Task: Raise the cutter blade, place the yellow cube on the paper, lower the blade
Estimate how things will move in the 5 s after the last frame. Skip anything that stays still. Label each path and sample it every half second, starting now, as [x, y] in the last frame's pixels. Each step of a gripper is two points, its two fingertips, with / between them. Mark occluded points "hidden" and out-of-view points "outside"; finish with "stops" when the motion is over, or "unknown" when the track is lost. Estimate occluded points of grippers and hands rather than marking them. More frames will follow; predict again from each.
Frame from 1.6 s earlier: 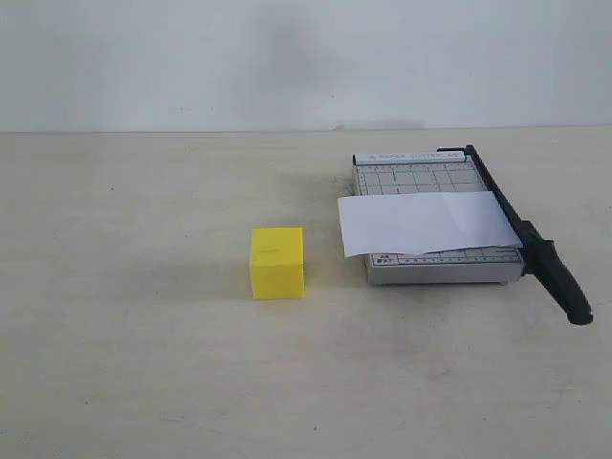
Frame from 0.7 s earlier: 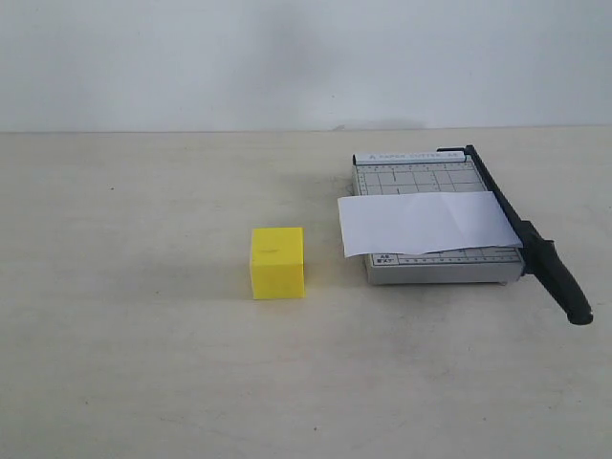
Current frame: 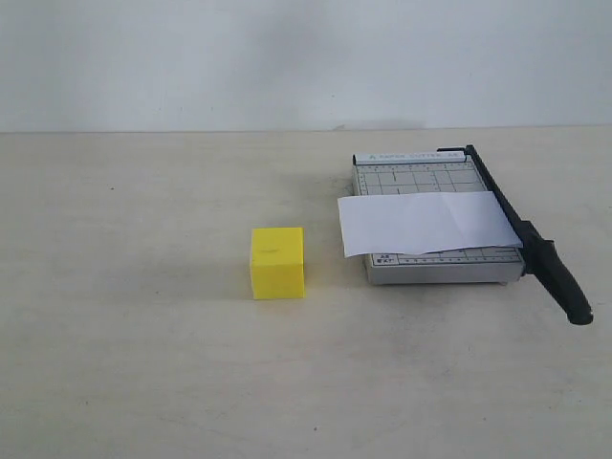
black cutter blade arm: [534, 241] [534, 241] [534, 241] [534, 241] [534, 241] [535, 236] [537, 227] [539, 219] [544, 190] [547, 162] [547, 154]
right gripper: outside outside outside [566, 247]/[579, 203] [553, 256]/[549, 215] [547, 263]/[527, 225] [551, 264]/[523, 228] [555, 265]/[520, 231] [554, 223]/[526, 191] [555, 177]/[540, 135] [561, 128]/[557, 96]

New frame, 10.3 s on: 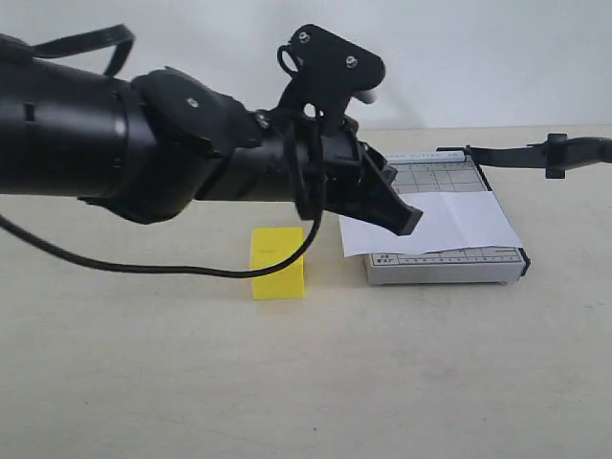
left gripper: [407, 231]/[419, 215] [420, 250]/[431, 235] [425, 247]/[435, 233] [423, 269]/[433, 257] [426, 271]/[437, 260] [433, 273]/[444, 263] [449, 278]/[459, 266] [469, 281]/[480, 270] [483, 281]/[494, 270] [461, 233]/[473, 220] [430, 244]/[441, 232]

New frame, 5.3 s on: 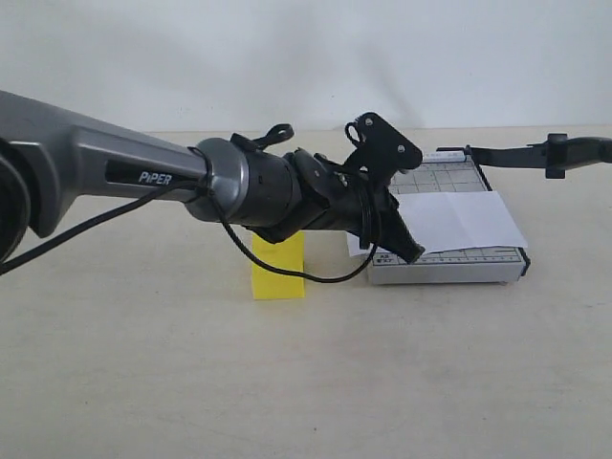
white paper sheet: [432, 222] [445, 223] [457, 225] [462, 226] stops
left gripper: [411, 261]/[422, 250] [427, 259]/[438, 248] [443, 258]/[454, 246] [403, 207]/[405, 185] [326, 155]/[313, 119] [318, 175]/[303, 143] [313, 203]/[301, 173] [305, 219]/[301, 184] [298, 237]/[301, 197] [292, 257]/[303, 214] [299, 263]/[310, 220]

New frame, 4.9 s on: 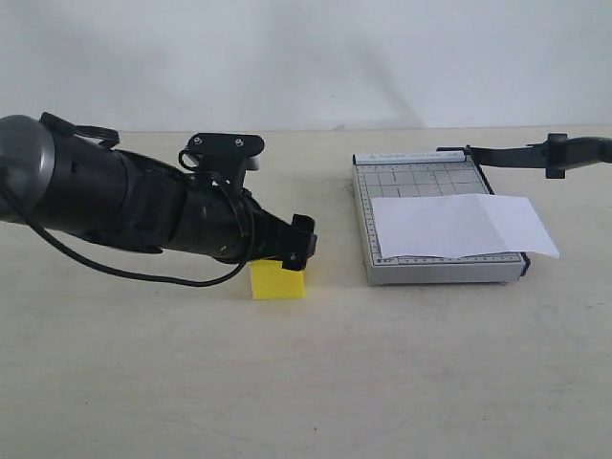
yellow cube: [277, 263] [277, 263] [277, 263] [277, 263] [285, 253] [322, 201] [431, 175] [437, 192] [433, 207] [430, 214] [430, 215]
left gripper: [297, 265]/[309, 222] [305, 255]/[314, 212] [309, 252]/[318, 209] [308, 256]/[317, 213] [315, 260]/[324, 220] [334, 205]/[348, 170] [486, 198]/[469, 155] [491, 218]/[474, 176] [486, 234]/[470, 192] [484, 239]/[468, 197] [484, 239]/[469, 197]

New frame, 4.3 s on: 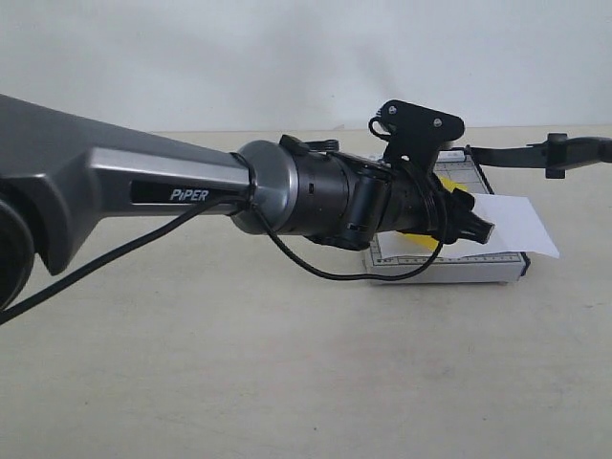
left gripper: [484, 239]/[468, 197] [484, 239]/[469, 197] [484, 239]/[470, 196] [458, 230]/[442, 186] [330, 187]/[297, 135] [158, 186]/[131, 144] outside outside outside outside outside
right gripper: outside outside outside outside outside outside outside outside [600, 115]/[600, 92] [556, 136]/[557, 73] [570, 171]/[552, 116]

